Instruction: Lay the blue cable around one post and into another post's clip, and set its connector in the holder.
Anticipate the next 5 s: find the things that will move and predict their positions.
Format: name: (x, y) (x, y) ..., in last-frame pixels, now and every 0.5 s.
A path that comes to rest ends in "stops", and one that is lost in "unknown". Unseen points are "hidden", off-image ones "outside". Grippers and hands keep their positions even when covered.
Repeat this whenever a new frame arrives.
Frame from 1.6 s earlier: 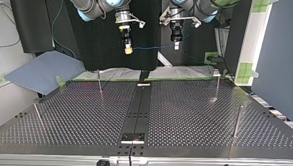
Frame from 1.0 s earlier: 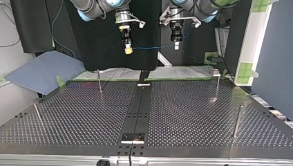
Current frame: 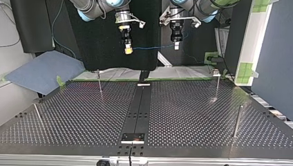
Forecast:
blue cable: (170, 46) (170, 46) (170, 46) (171, 47) (171, 48) (174, 46) (173, 45) (173, 46) (176, 54) (181, 62) (188, 68)
robot's left gripper: (176, 48) (176, 48) (176, 48) (178, 50) (178, 50) (178, 50) (178, 50) (175, 47) (178, 59) (190, 66) (205, 71)
robot's right gripper: (129, 50) (129, 50) (129, 50) (129, 50) (129, 50) (135, 44) (134, 40) (135, 47) (135, 57) (134, 67) (141, 71)

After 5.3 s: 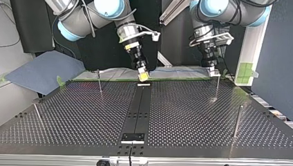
blue cable: (191, 71) (198, 77) (208, 87) (218, 97) (226, 107) (226, 115) (221, 114) (217, 113) (211, 112) (204, 111) (197, 110)
robot's left gripper: (212, 75) (223, 80) (241, 91) (266, 107) (280, 126) (287, 140) (280, 138) (270, 132) (261, 125) (256, 121) (248, 118)
robot's right gripper: (144, 75) (154, 80) (162, 87) (166, 96) (168, 100) (168, 103) (165, 106) (164, 106) (159, 105) (148, 101) (137, 96)

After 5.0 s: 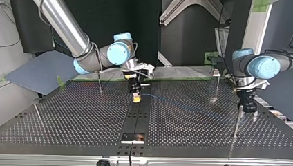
blue cable: (197, 110) (190, 111) (184, 107) (176, 105) (173, 99) (171, 93) (172, 91) (173, 91) (174, 91) (177, 91) (181, 90)
robot's left gripper: (248, 118) (246, 117) (244, 117) (243, 116) (243, 116) (242, 116) (242, 116) (242, 116) (241, 114) (237, 111) (234, 104)
robot's right gripper: (137, 96) (124, 92) (106, 88) (89, 82) (77, 73) (77, 59) (79, 56) (79, 60) (79, 63) (85, 63) (88, 63)

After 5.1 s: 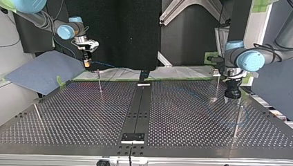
robot's left gripper: (233, 103) (234, 98) (248, 97) (275, 109) (292, 123) outside (280, 115) (266, 107) (259, 97) (253, 89) (251, 81)

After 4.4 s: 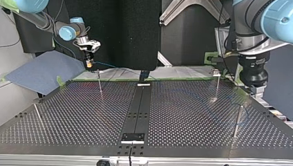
robot's left gripper: (254, 91) (251, 82) (250, 73) (250, 63) (253, 62) (253, 61) (253, 61) (252, 64) (231, 67) (197, 59) (181, 51)

